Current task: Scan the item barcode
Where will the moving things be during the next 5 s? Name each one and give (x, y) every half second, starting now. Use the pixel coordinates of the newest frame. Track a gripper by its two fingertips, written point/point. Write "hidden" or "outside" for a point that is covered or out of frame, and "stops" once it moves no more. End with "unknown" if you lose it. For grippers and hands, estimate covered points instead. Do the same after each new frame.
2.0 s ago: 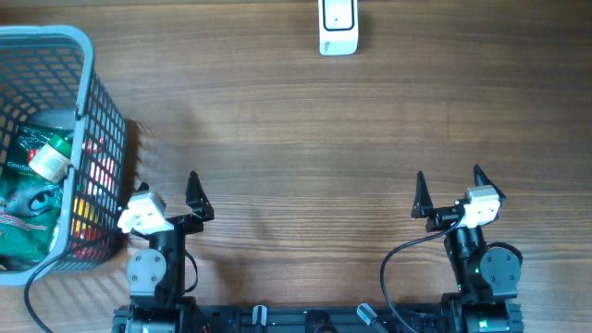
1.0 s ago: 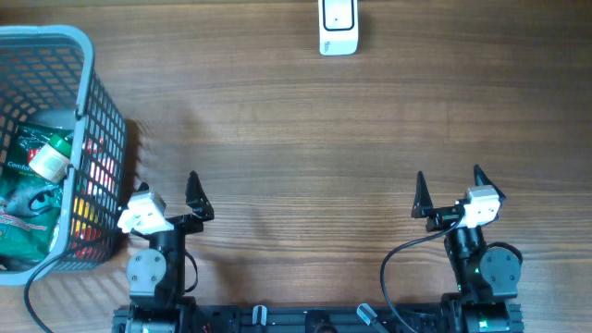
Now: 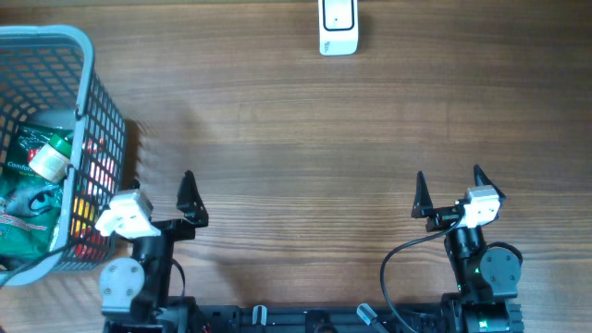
small jar with green lid: (52, 158) (52, 158) (52, 158) hidden hidden hidden (53, 159) (55, 159) (55, 159) (44, 143) (18, 110)
robot's left gripper: (139, 179)/(190, 173) (140, 156)/(195, 152) (142, 155)/(196, 151) (113, 134)/(172, 123) (47, 115)/(107, 79) outside/(8, 115) (30, 178)/(60, 140) (28, 169)/(58, 132) (53, 172)/(76, 144) (35, 158)/(61, 128) outside/(27, 93)

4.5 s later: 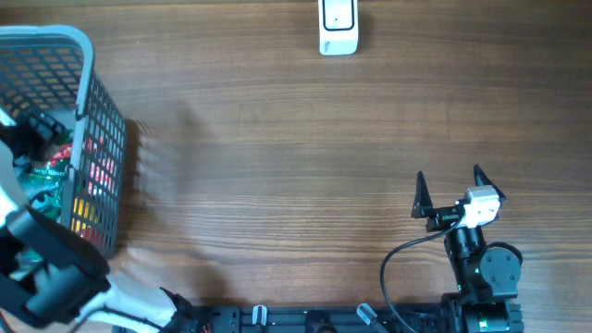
small jar with green lid: (44, 143) (18, 110) (10, 92) (30, 88) (62, 87) (94, 85) (236, 97) (330, 154) (330, 159) (330, 163) (329, 166)
robot's left gripper: (35, 158)/(61, 128) outside/(27, 93) outside/(25, 81) (5, 103)/(49, 82) (82, 87)/(125, 89) (86, 91)/(121, 79) (224, 103)/(258, 97) (314, 149)/(347, 155) (318, 153)/(350, 162) (319, 116)/(363, 127) (97, 89)/(150, 56)

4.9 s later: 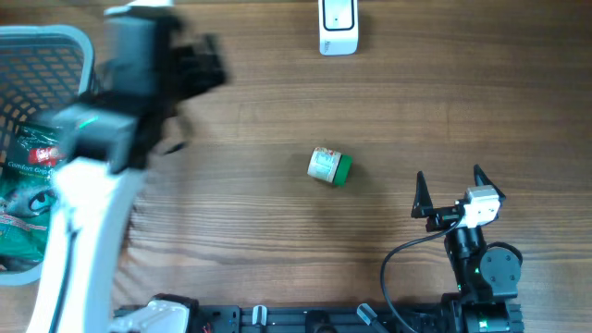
red sauce bottle with yellow label: hidden (86, 222) (86, 222) (86, 222) (86, 222) (87, 222) (92, 224) (96, 225) (99, 212) (26, 141) (124, 82)
green pack of gloves: (31, 192) (31, 192) (31, 192) (31, 192) (31, 192) (31, 193) (35, 198) (39, 203) (41, 207) stops
robot's left gripper: (157, 72)/(211, 52) (18, 140)/(53, 86) (39, 187)/(60, 136) (45, 210)/(61, 161) (37, 220)/(53, 172) (58, 233)/(72, 188) (64, 236)/(79, 192) (75, 246)/(90, 201) (101, 240)/(111, 221) (13, 148)/(21, 124) (123, 72)/(143, 56)

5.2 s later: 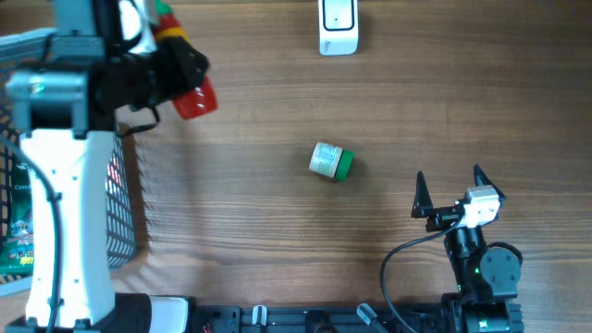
red sauce bottle with yellow label: (182, 61) (262, 123) (294, 157) (296, 162) stops
red stick sachet: hidden (68, 160) (68, 160) (68, 160) (68, 160) hidden hidden (68, 160) (68, 160) (80, 155) (81, 154)
green pack of gloves: (43, 204) (43, 204) (43, 204) (43, 204) (43, 204) (43, 204) (43, 204) (43, 204) (49, 202) (57, 197) (57, 197)
robot's left gripper: (184, 77)/(208, 66) (257, 133)/(278, 128) (289, 165)/(310, 163) (287, 169)/(329, 167) (275, 143)/(322, 141) (185, 99)/(240, 86) (77, 107)/(129, 72) (52, 192)/(58, 137) (99, 194)/(104, 148) (124, 200)/(130, 158) (124, 194)/(127, 171)

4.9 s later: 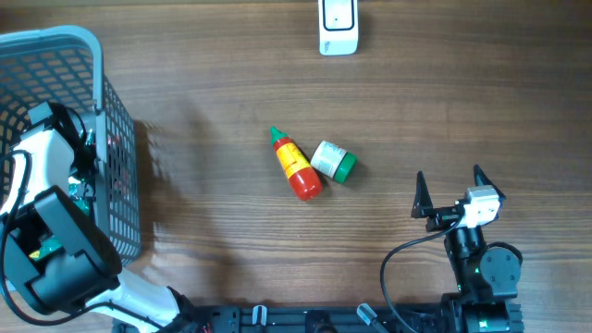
small pink packet: (113, 179) (109, 171) (83, 147) (34, 118) (52, 100) (252, 77) (329, 87) (377, 131) (377, 155) stops
robot's left gripper: (124, 195)/(128, 170) (118, 189)/(121, 172) (82, 162)/(86, 143) (47, 145)/(49, 120) (63, 128)/(67, 106) (243, 97)/(260, 85) (321, 103)/(339, 96) (369, 135)/(387, 129) (354, 142)/(394, 132) (190, 81)/(237, 47) (33, 146)/(35, 85)

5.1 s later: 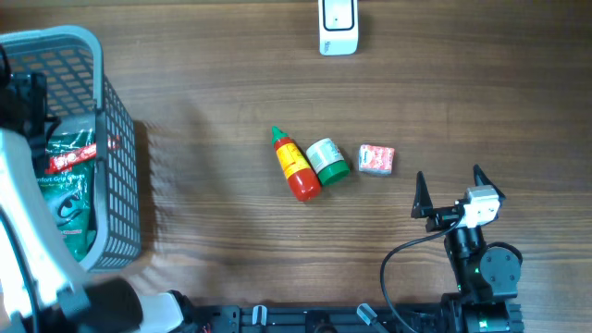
red stick sachet: (81, 154) (83, 151) (83, 151) (82, 151) (80, 151) (65, 145) (54, 132) (136, 132) (219, 132) (248, 147) (262, 164)
grey plastic basket: (66, 157) (61, 153) (60, 153) (59, 153) (55, 153) stops
green pack of gloves: (54, 199) (50, 194) (48, 193) (46, 193) (40, 192) stops
robot's left gripper: (34, 152)/(34, 95) (84, 161)/(88, 130) (87, 176)/(92, 138) (54, 184)/(63, 142) (80, 176)/(89, 138) (98, 160)/(98, 160) (28, 135)/(28, 134) (93, 118)/(93, 117) (220, 132)/(221, 132) (259, 170)/(259, 170) (260, 188)/(290, 180)

